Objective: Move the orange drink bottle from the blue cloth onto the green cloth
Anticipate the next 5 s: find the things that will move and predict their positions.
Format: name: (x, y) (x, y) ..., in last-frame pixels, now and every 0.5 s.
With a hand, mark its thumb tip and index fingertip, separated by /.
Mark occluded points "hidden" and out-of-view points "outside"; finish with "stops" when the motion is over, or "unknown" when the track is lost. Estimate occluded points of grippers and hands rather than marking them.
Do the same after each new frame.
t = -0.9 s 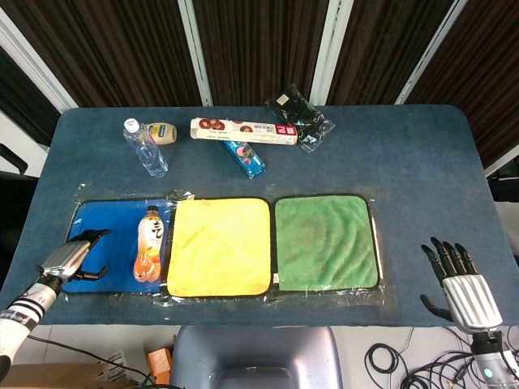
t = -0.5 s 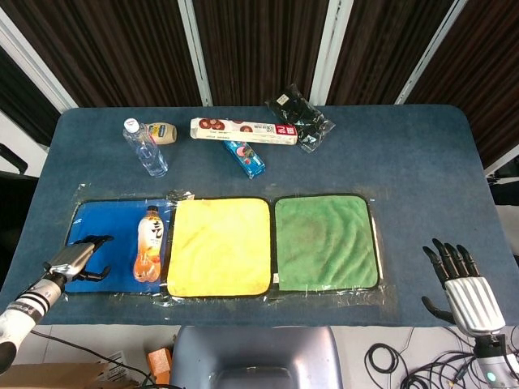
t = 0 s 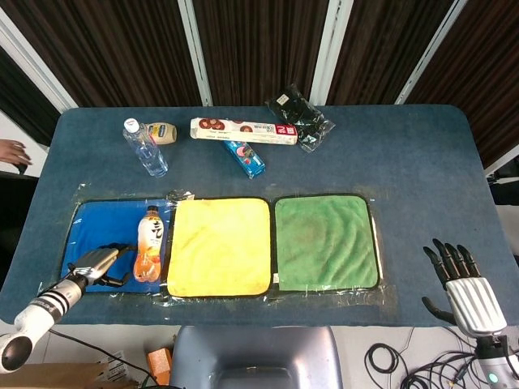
orange drink bottle: (149, 246) (167, 244) (182, 242) (197, 239) (214, 236) (231, 234) (244, 231) (259, 229) (265, 228) (275, 227) (286, 226)
left robot hand: (129, 274)/(136, 247) (146, 273)/(155, 248) (162, 264)/(170, 241) (177, 257)/(186, 236) (192, 253)/(203, 235) (209, 253)/(223, 237) (222, 247)/(238, 230) (234, 243)/(250, 227) (241, 233)/(256, 217) (248, 233)/(264, 218) (259, 235)/(274, 221)
right robot hand: (423, 297)/(424, 247) (424, 297)/(425, 247) (426, 297)/(428, 247) (427, 296)/(430, 245) (428, 295)/(432, 244) (430, 296)/(434, 245) (433, 296)/(438, 244) (436, 295)/(441, 243) (439, 293)/(445, 241) stops
human hand: (24, 147)/(31, 159) (27, 150)/(34, 161) (35, 148)/(39, 159) stops

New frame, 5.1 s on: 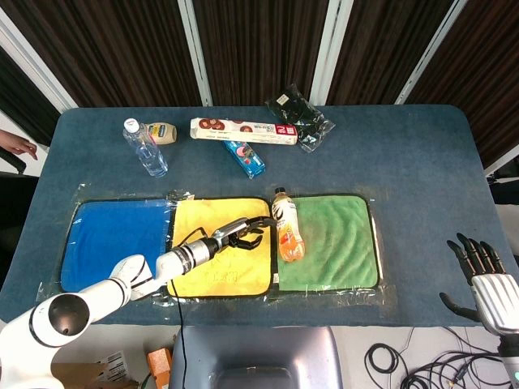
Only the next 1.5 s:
orange drink bottle: (288, 226) (297, 224) (302, 224) (304, 224)
left robot hand: (261, 236)/(277, 221) (275, 237)/(291, 227) (275, 244)/(293, 227) (227, 248)/(243, 216)
right robot hand: (440, 293)/(448, 241) (445, 294)/(454, 241) (448, 295)/(458, 241) (443, 294)/(452, 242)

